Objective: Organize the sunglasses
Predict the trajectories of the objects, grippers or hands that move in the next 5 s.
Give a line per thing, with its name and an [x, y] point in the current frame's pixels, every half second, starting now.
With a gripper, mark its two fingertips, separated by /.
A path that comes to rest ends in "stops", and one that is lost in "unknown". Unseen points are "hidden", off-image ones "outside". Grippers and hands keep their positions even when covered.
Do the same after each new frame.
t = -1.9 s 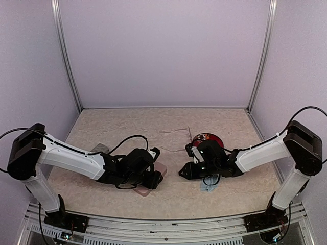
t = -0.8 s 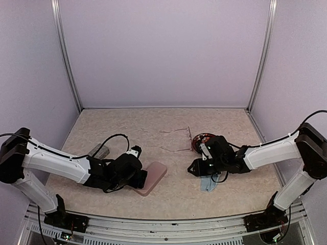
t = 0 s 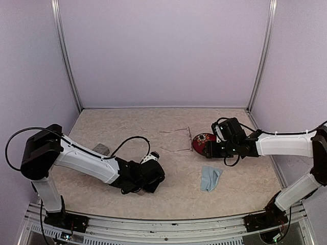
pink glasses case: [146, 178] [123, 169] [123, 169] [123, 169] [123, 169] [123, 169] [123, 169] [123, 169] hidden hidden hidden
grey glasses case with green lining: [92, 156] hidden [93, 158] [97, 159] [102, 161] [105, 161] [134, 158] [161, 169] [170, 174] [174, 175] [176, 176]
robot's left gripper: [136, 168]/[155, 179] [103, 150]/[123, 152] [82, 151]/[101, 148] [84, 155]/[101, 151] [95, 163]/[112, 160] [98, 167]/[111, 165] [126, 154]/[140, 155] [155, 174]/[172, 179] [161, 183]/[179, 190] [165, 183]/[179, 193] [137, 172]/[156, 179]
robot's right gripper: [202, 151]/[214, 151] [200, 157]/[210, 157] [194, 157]/[204, 156] [191, 156]/[201, 156] [190, 158]/[199, 157] [190, 159]/[199, 159] [192, 157]/[201, 157] [193, 161]/[203, 161] [186, 176]/[196, 176] [175, 171]/[188, 170] [164, 180]/[181, 175]

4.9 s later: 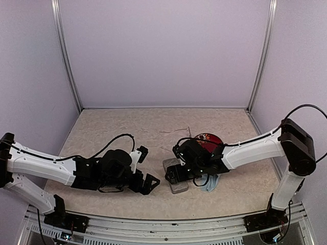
grey glasses case with green lining: [175, 176] [177, 176] [171, 169] [164, 168] [157, 167] [157, 167] [156, 166] [155, 167] [154, 169] [154, 172] [154, 174]
robot's left gripper: [141, 174]/[159, 182] [132, 170]/[152, 176] [139, 165]/[153, 172] [144, 158]/[151, 172] [148, 159]/[148, 177] [150, 164]/[149, 174] [147, 164]/[148, 167] [147, 163]/[147, 165] [146, 165]/[147, 167] [143, 165]/[145, 181] [149, 175]/[151, 190]
robot's right gripper: [166, 178]/[183, 174] [166, 180]/[181, 176] [167, 175]/[178, 169] [161, 171]/[164, 161] [159, 175]/[159, 165] [159, 176]/[158, 166] [157, 175]/[160, 165] [150, 179]/[155, 167] [150, 174]/[155, 165] [151, 180]/[154, 169] [152, 182]/[152, 170]

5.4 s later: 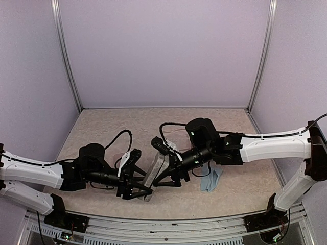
grey glasses case with green lining: [154, 176] [155, 173] [154, 171] [153, 168] [152, 165] [155, 164] [159, 160] [157, 154] [148, 152] [149, 149] [153, 146]
robot's left gripper: [150, 178]/[151, 190] [148, 174]/[148, 186] [146, 171]/[146, 183] [142, 168]/[143, 179] [140, 167]/[142, 176] [145, 162]/[153, 165] [149, 164]/[157, 166] [147, 153]/[159, 162] [140, 154]/[153, 162] [138, 155]/[147, 156] [142, 150]/[147, 150]
robot's right gripper: [154, 184]/[154, 172] [156, 179]/[154, 167] [154, 177]/[154, 165] [162, 174]/[164, 163] [169, 171]/[174, 163] [175, 162]/[184, 155] [181, 164]/[192, 160] [184, 161]/[195, 158] [182, 162]/[193, 159] [172, 157]/[181, 156] [161, 157]/[168, 156]

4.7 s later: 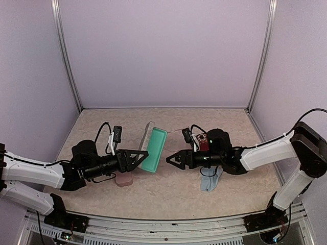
pink glasses case: [123, 169] [123, 169] [123, 169] [123, 169] [123, 169] [123, 169] [123, 169] [123, 169] [121, 167] [116, 163] [113, 161]
grey glasses case with green lining: [152, 147] [153, 145] [153, 142] [150, 142] [151, 143] [153, 142] [162, 139] [170, 141] [172, 146] [161, 152] [147, 160]
robot's left gripper: [140, 153]/[147, 153] [142, 151]/[147, 150] [142, 149]/[147, 148] [140, 149]/[144, 148] [140, 149]/[144, 148] [140, 152]/[144, 152] [140, 155]/[146, 155] [128, 160]/[149, 162] [112, 169]/[133, 175] [93, 167]/[113, 166] [92, 158]/[111, 153]
robot's right gripper: [167, 160]/[175, 159] [161, 157]/[166, 157] [162, 154]/[166, 154] [163, 153]/[166, 151] [156, 154]/[159, 153] [158, 154]/[159, 154] [175, 141]/[177, 140] [184, 139]/[187, 137] [185, 149]/[187, 148] [172, 151]/[174, 149] [157, 154]/[158, 152]

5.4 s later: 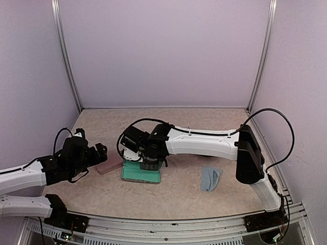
grey glasses case with green lining: [141, 170] [135, 173] stops
robot's left gripper: [88, 154]/[106, 148] [84, 153]/[102, 147] [87, 153]/[105, 147] [94, 151]/[112, 147] [100, 150]/[120, 149] [106, 153]/[126, 154] [130, 159]/[150, 165] [176, 177]/[192, 186] [192, 183]/[202, 190] [195, 184]/[201, 188] [197, 186]/[199, 187]
robot's right gripper: [149, 161]/[149, 158] [138, 166]/[137, 157] [151, 162]/[158, 145] [199, 170]/[210, 164] [200, 169]/[209, 165] [200, 169]/[205, 166] [200, 169]/[201, 169] [197, 165]/[197, 164] [199, 161]/[199, 161] stops

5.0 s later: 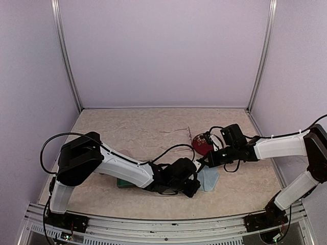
light blue cleaning cloth: [207, 178] [207, 178] [206, 178] [206, 178] [207, 178] [207, 179] [207, 179] [207, 180] [204, 180] [197, 183] [184, 189]
robot's left gripper: [197, 186]/[199, 187] [191, 186]/[191, 186] [184, 180]/[189, 183] [193, 181]/[201, 187] [195, 177]/[202, 184] [196, 179]/[201, 185] [200, 180]/[204, 186] [201, 184]/[202, 186] [199, 186]/[199, 186] [195, 183]/[195, 183] [179, 185]/[179, 185]
robot's right gripper: [201, 161]/[201, 161] [201, 161]/[202, 161] [200, 162]/[200, 162] [201, 160]/[201, 160] [202, 162]/[202, 162] [203, 161]/[204, 161] [205, 162]/[205, 162] [205, 162]/[205, 162] [206, 163]/[206, 163] [205, 163]/[206, 163] [195, 169]/[195, 169]

